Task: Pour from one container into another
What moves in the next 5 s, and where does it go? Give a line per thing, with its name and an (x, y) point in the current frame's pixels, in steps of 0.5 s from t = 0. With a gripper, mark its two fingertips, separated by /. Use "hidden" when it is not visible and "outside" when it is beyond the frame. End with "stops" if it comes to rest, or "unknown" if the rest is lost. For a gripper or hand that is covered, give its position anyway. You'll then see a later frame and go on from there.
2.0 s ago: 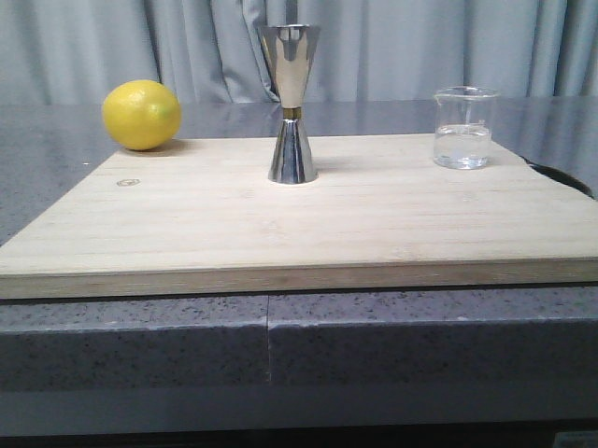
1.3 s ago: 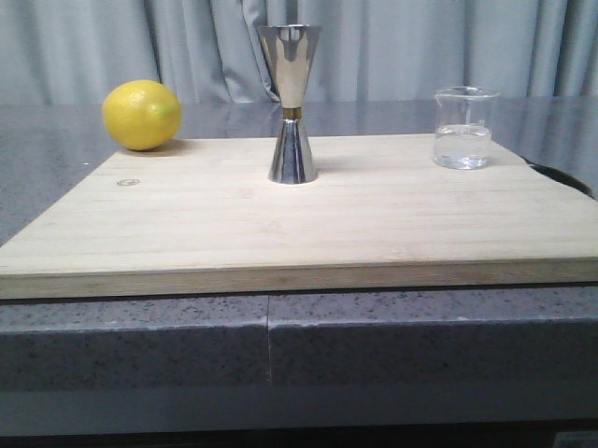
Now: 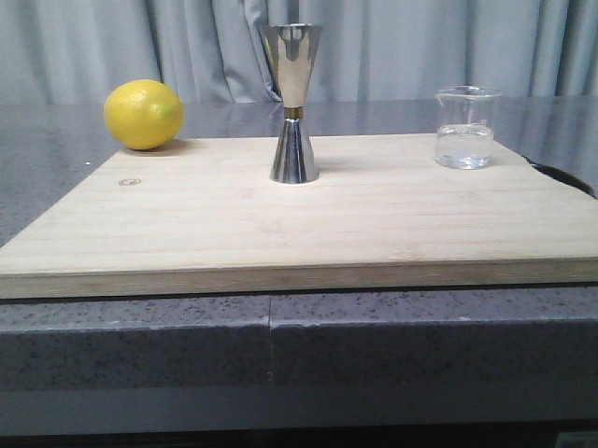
robot's left gripper: outside outside outside outside outside outside outside outside (193, 64)/(213, 58) (219, 94)/(234, 91) (271, 120)/(286, 120)

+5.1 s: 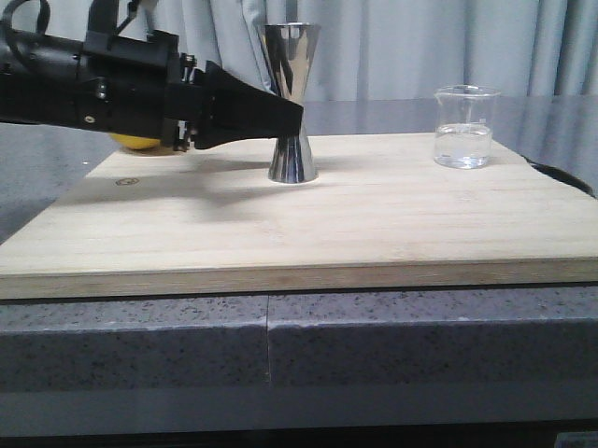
steel double-cone jigger: (292, 104) (292, 104) (292, 104) (293, 104) (295, 101) (297, 96) (298, 91) (299, 81) stops
robot's left gripper: (279, 121)/(294, 122) (308, 122)/(323, 125) (309, 122)/(324, 125) (312, 123)/(320, 124) (317, 102)/(324, 103) (319, 97)/(325, 98) (319, 96)/(325, 97) (321, 82)/(328, 83) stops
robot's right gripper: outside outside outside outside outside outside outside outside (495, 23)/(573, 21) (435, 95)/(505, 89) (414, 132)/(480, 126)

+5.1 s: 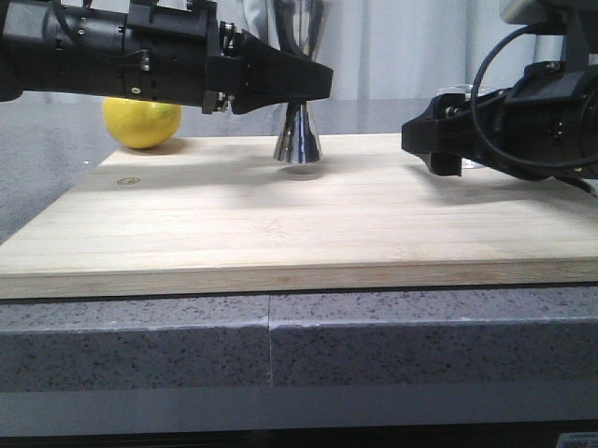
small clear glass beaker: (464, 127) (465, 127) (466, 126) (451, 54) hidden hidden hidden hidden hidden hidden hidden
robot's right gripper: (412, 137)/(477, 132) (417, 133)/(480, 129) (429, 133)/(468, 130) (421, 62)/(460, 54) outside outside outside outside outside outside outside

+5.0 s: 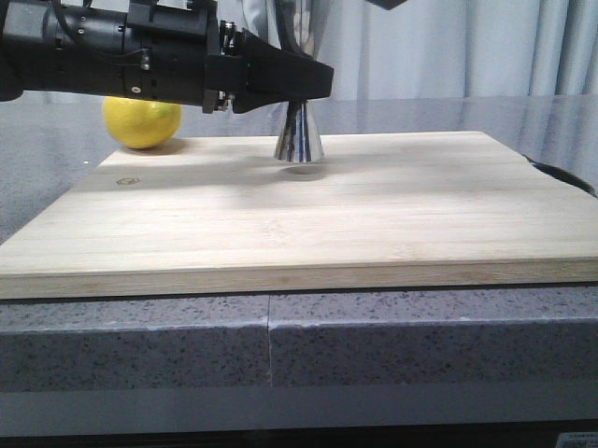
small clear glass beaker: hidden hidden hidden hidden hidden hidden hidden hidden hidden (535, 32) (475, 101)
robot's right gripper: outside outside outside outside outside outside outside outside outside (498, 44)/(532, 33) (439, 121)/(465, 111)

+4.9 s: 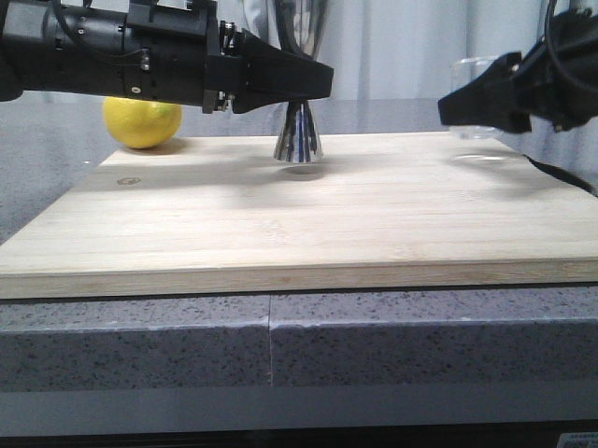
small clear glass beaker: (477, 98) (463, 114) (460, 118) stops
robot's right gripper: (445, 111)/(472, 103) (429, 125)/(455, 117) (425, 131)/(450, 123) (432, 100)/(478, 87) outside outside (530, 2)/outside outside outside stops

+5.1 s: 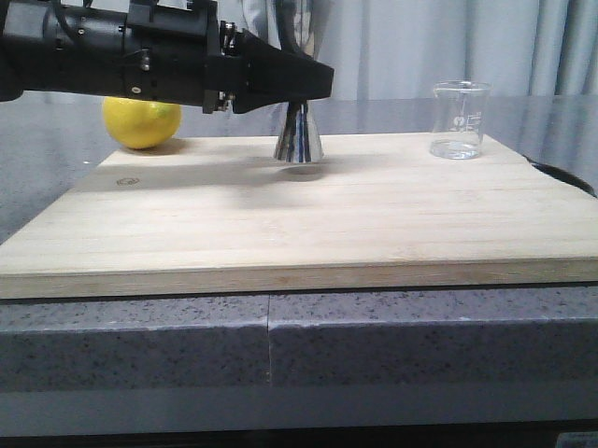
steel double-cone jigger: (300, 80) (301, 94) (302, 99) stops
robot's left gripper: (322, 81)/(328, 82) (322, 86)/(328, 88) (322, 102)/(328, 104) (319, 100)/(333, 104) (306, 122)/(324, 131) (261, 108)/(274, 124) (117, 26)/(136, 42) outside outside stops

